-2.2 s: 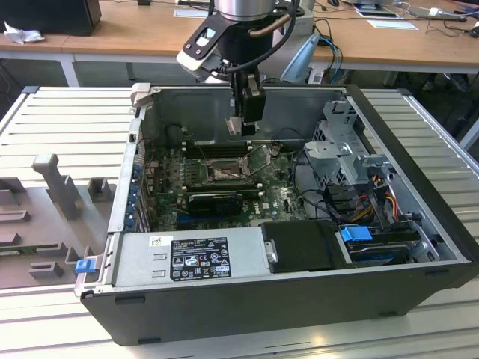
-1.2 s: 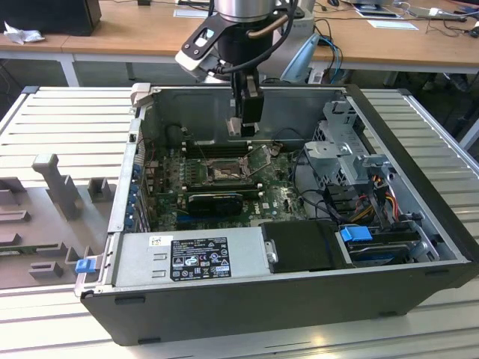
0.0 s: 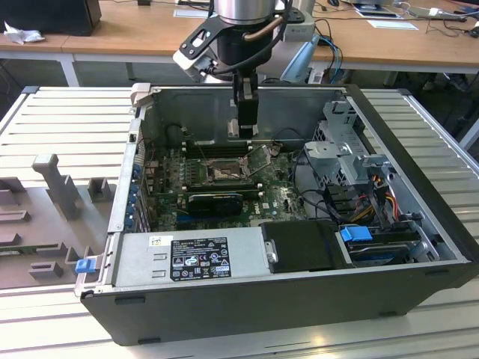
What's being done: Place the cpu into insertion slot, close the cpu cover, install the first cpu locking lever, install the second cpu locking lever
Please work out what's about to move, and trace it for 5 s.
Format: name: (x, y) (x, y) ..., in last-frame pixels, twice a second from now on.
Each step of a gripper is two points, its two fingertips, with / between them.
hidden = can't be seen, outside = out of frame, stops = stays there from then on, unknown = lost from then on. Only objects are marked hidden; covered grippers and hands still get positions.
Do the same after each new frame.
silver square CPU: (242, 129) (242, 131) (242, 134) (241, 137) (241, 141) (239, 143) (237, 146) (234, 149) (233, 151) (233, 153) (232, 155)
gripper: (245, 138)/(244, 122) (245, 140)/(243, 124) (244, 143)/(243, 127) (244, 145)/(243, 129) (243, 150)/(242, 134) (243, 153)/(241, 137) (241, 157)/(239, 141) (236, 159)/(234, 144) (235, 158)/(233, 142) (235, 161)/(232, 146) (234, 163)/(232, 148)

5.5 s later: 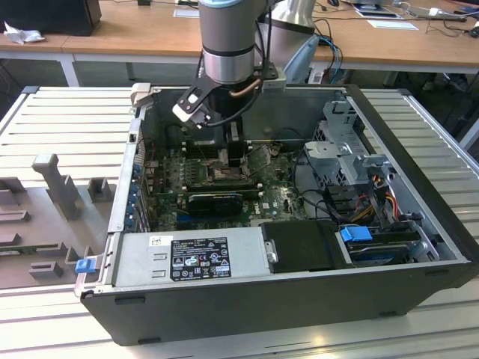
silver square CPU: (232, 157) (230, 160) (228, 164) (226, 167) stops
gripper: (234, 166)/(232, 151) (231, 173)/(229, 157) (230, 176)/(228, 161) (229, 177)/(227, 162) (228, 178)/(227, 163) (228, 179)/(227, 164) (228, 179)/(226, 165) (228, 179)/(226, 164) (228, 180)/(226, 162) stops

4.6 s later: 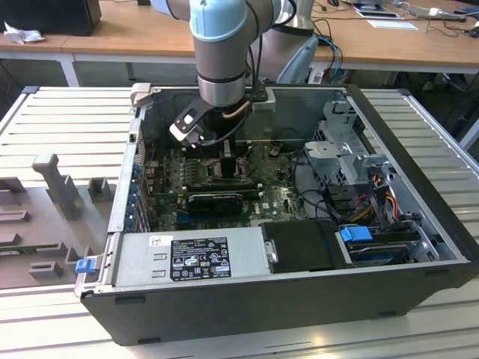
gripper: (228, 179)/(226, 162) (228, 177)/(227, 159) (228, 174)/(227, 166) (228, 169)/(228, 169) (228, 168)/(228, 167) (229, 166)/(229, 165) (231, 162)/(231, 162) (231, 160)/(231, 160) stops

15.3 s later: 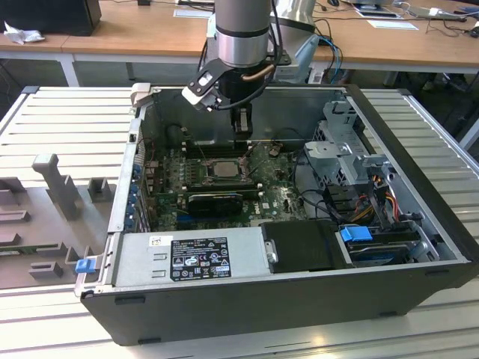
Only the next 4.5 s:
gripper: (239, 149)/(239, 149) (242, 149)/(242, 149) (250, 149)/(250, 149) (259, 149)/(259, 149) (267, 149)/(267, 149) (273, 150)/(273, 150) (273, 153)/(273, 153) (269, 154)/(269, 154) stops

